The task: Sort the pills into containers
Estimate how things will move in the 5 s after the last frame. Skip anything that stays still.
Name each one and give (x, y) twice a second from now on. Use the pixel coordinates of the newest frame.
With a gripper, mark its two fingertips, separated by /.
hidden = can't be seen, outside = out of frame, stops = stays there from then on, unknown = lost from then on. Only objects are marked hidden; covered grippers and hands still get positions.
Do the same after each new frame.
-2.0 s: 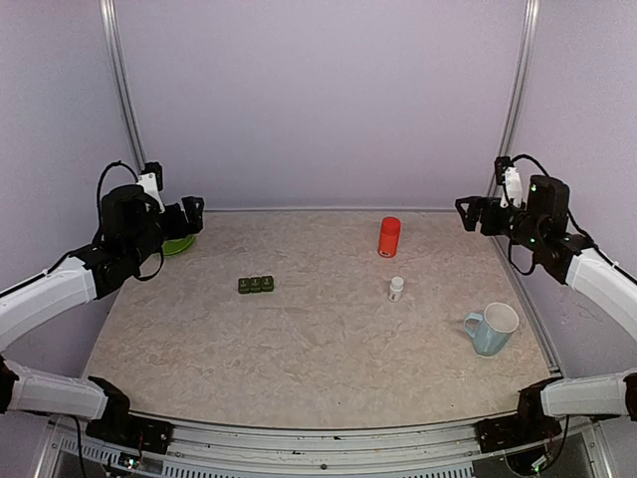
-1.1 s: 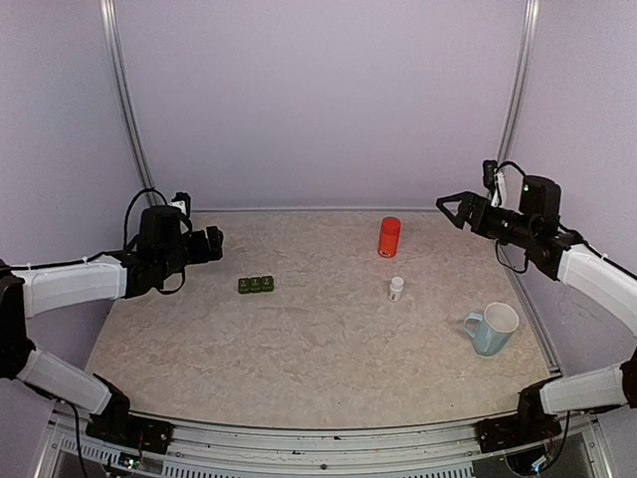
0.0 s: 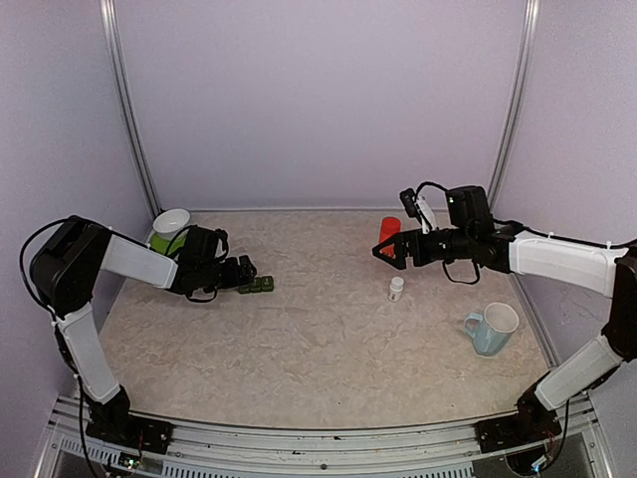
green three-compartment pill organizer: (256, 285) (256, 285) (264, 285) (285, 289) (310, 294) (316, 296) stops
robot's left gripper: (225, 278)/(255, 271) (236, 282)/(257, 276) (246, 285)/(260, 281) (266, 288)/(279, 285) (292, 295)/(304, 293) (298, 287)/(313, 286) (276, 290)/(302, 288) (257, 297)/(282, 294) (253, 298)/(278, 294) (246, 291)/(276, 290) (237, 275)/(267, 281)
robot's right gripper: (374, 252)/(398, 245) (371, 255)/(396, 247) (364, 261)/(389, 252) (343, 283)/(368, 265) (335, 299)/(356, 276) (336, 314)/(351, 282) (325, 313)/(335, 278) (320, 311)/(325, 278) (316, 311)/(318, 286) (318, 306)/(319, 291) (318, 308)/(320, 295)

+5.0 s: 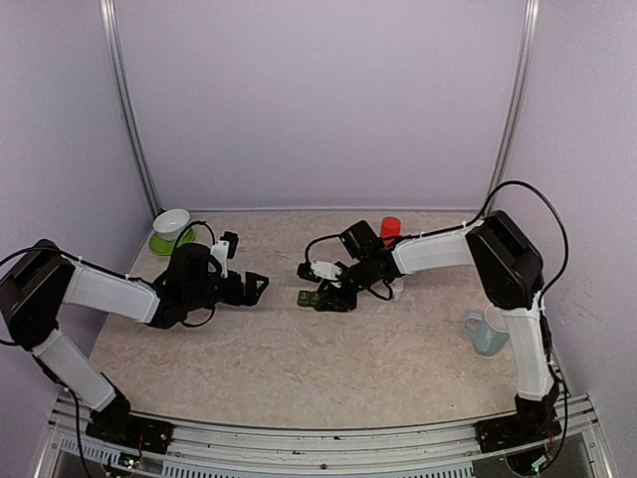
green three-compartment pill organizer: (316, 300) (312, 292) (312, 312) stops
robot's left gripper: (237, 275)/(267, 281) (261, 278)/(280, 309) (278, 281)/(285, 322) (290, 288)/(293, 326) (297, 295)/(299, 325) (298, 301)/(299, 324) stops
robot's right gripper: (318, 308)/(320, 295) (314, 303)/(315, 288) (315, 322)/(315, 306) (314, 321)/(315, 304) (314, 320)/(314, 303) (315, 321)/(315, 305) stops

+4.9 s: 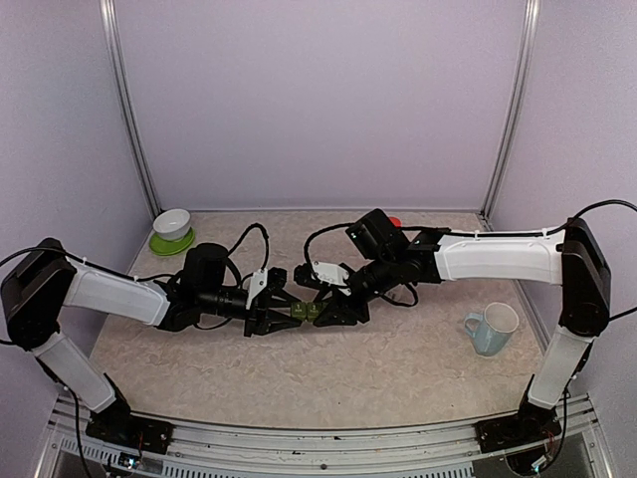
green three-compartment pill organizer: (314, 312) (314, 313) (314, 317) (314, 322) (314, 324) (314, 324) (314, 324) (312, 324) (311, 325) (311, 320) (311, 317)
robot's left gripper: (299, 304)/(300, 321) (299, 295)/(301, 322) (297, 288)/(300, 315) (294, 279)/(299, 306) (290, 272)/(298, 308) (290, 278)/(295, 318) (289, 276)/(298, 314) (285, 267)/(298, 303) (281, 267)/(299, 300) stops
robot's right gripper: (315, 324)/(315, 308) (316, 325)/(315, 308) (315, 326)/(315, 310) (318, 334)/(317, 318) (318, 334)/(317, 318) (318, 330)/(317, 313) (316, 334)/(315, 317) (317, 339)/(316, 323) (315, 338)/(313, 321) (314, 332)/(313, 315) (314, 329)/(313, 311)

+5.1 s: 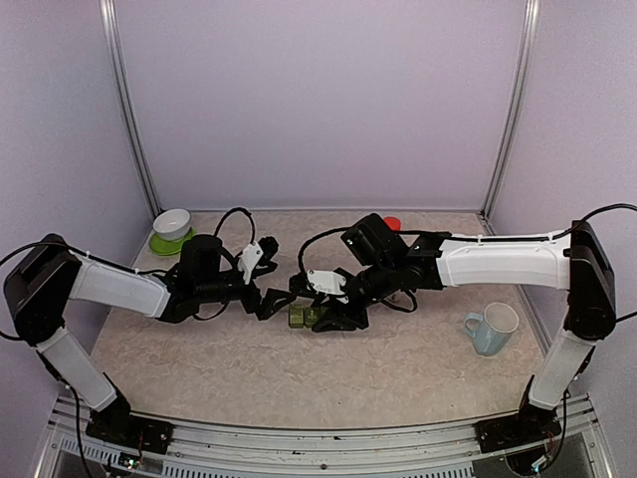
green three-compartment pill organizer: (311, 317) (311, 314) (312, 302) (313, 287) (313, 286) (312, 288) (312, 285) (313, 283) (311, 282) (305, 282) (304, 283)
robot's left gripper: (276, 267)/(295, 296) (247, 252)/(274, 276) (219, 240)/(251, 257) (210, 239)/(243, 254) (206, 238)/(240, 252) stops
robot's right gripper: (314, 329)/(313, 312) (315, 327)/(314, 309) (314, 320)/(314, 304) (317, 296)/(319, 282) (314, 291)/(315, 277) (314, 299)/(315, 283) (317, 300)/(320, 276) (327, 290)/(333, 265) (328, 276)/(338, 251) (312, 274)/(323, 248) (309, 274)/(319, 247)

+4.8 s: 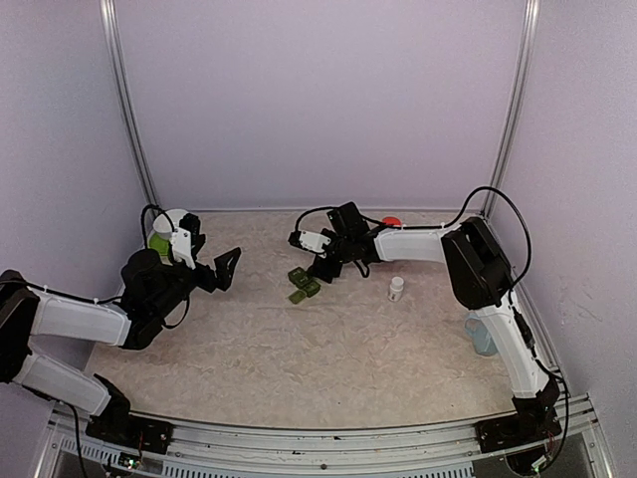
red pill bottle: (389, 237) (389, 237) (389, 237) (385, 238) (378, 238) (372, 236) (370, 234) (370, 233) (365, 239) (356, 250) (344, 278)
robot's left gripper: (204, 236)/(238, 250) (195, 234)/(230, 239) (198, 240)/(232, 243) (198, 241)/(233, 244) (199, 242)/(233, 244) (200, 242)/(235, 245) (202, 243)/(236, 247) (202, 243)/(237, 247) (203, 244)/(238, 248) (207, 245)/(242, 251) (227, 245)/(261, 259)
robot's right gripper: (308, 275)/(317, 248) (326, 266)/(344, 237) (372, 220)/(403, 206) (379, 220)/(408, 212) (377, 225)/(405, 217) (375, 230)/(402, 220) (370, 219)/(396, 208) (363, 234)/(387, 223) (361, 228)/(374, 221) (347, 240)/(359, 228) (327, 306)/(333, 288)

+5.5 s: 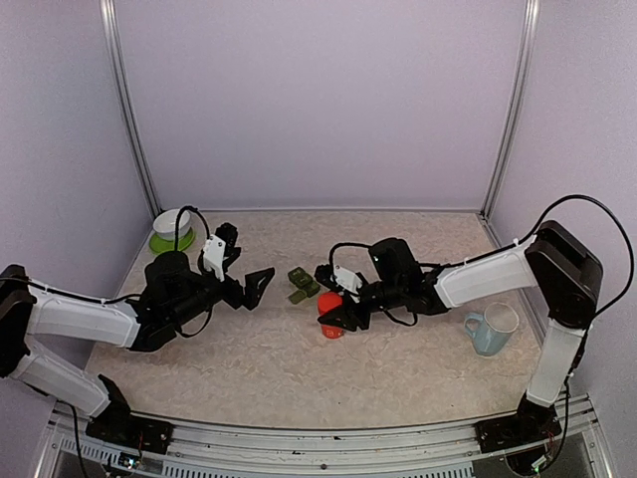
red pill bottle: (331, 315) (333, 315) (333, 315) (333, 315) (333, 315) (333, 314) (333, 313) (331, 311) (329, 294) (326, 270) (324, 258)
robot's left gripper: (240, 250)/(273, 271) (255, 246)/(287, 270) (275, 247)/(305, 274) (310, 257)/(334, 291) (323, 274)/(342, 307) (329, 284)/(344, 310) (332, 289)/(342, 307) (332, 289)/(342, 306) (320, 261)/(331, 278) (311, 233)/(321, 252) (312, 223)/(319, 244)
robot's right gripper: (320, 320)/(325, 301) (323, 328)/(332, 293) (334, 282)/(357, 246) (360, 239)/(396, 219) (376, 229)/(414, 215) (377, 231)/(414, 217) (375, 235)/(412, 220) (372, 239)/(407, 223) (359, 265)/(383, 237) (359, 286)/(366, 242) (350, 286)/(351, 244)

